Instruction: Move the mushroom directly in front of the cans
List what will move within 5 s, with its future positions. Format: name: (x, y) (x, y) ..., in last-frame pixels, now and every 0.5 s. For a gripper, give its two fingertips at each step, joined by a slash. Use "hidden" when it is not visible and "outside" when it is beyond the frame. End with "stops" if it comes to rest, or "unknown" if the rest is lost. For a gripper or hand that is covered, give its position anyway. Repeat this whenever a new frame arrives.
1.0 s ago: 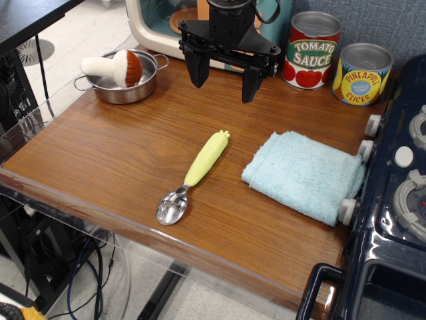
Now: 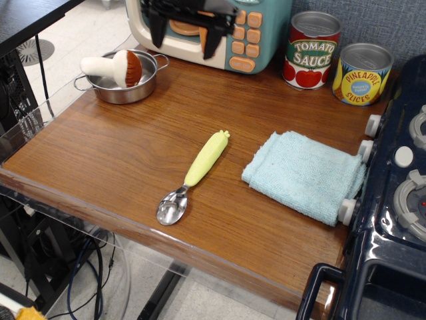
plush mushroom: (114, 68) (114, 68) (114, 68) (113, 68) (111, 69) (115, 62) (162, 43) (218, 34) (266, 74) (296, 104) (305, 116)
black robot gripper: (158, 47)/(207, 58) (129, 42)/(175, 48) (104, 52)/(148, 55) (105, 66)/(142, 69) (111, 71)/(131, 73) (117, 62)/(133, 63) (165, 41)/(182, 41) (221, 30)/(239, 29) (267, 72)/(286, 73) (295, 102)/(313, 104) (301, 113)/(326, 115)

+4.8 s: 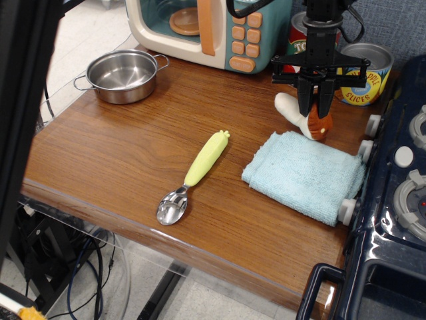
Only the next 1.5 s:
black robot gripper: (304, 116)/(322, 118) (295, 108)/(332, 111) (285, 84)/(336, 85) (276, 44)/(331, 43)

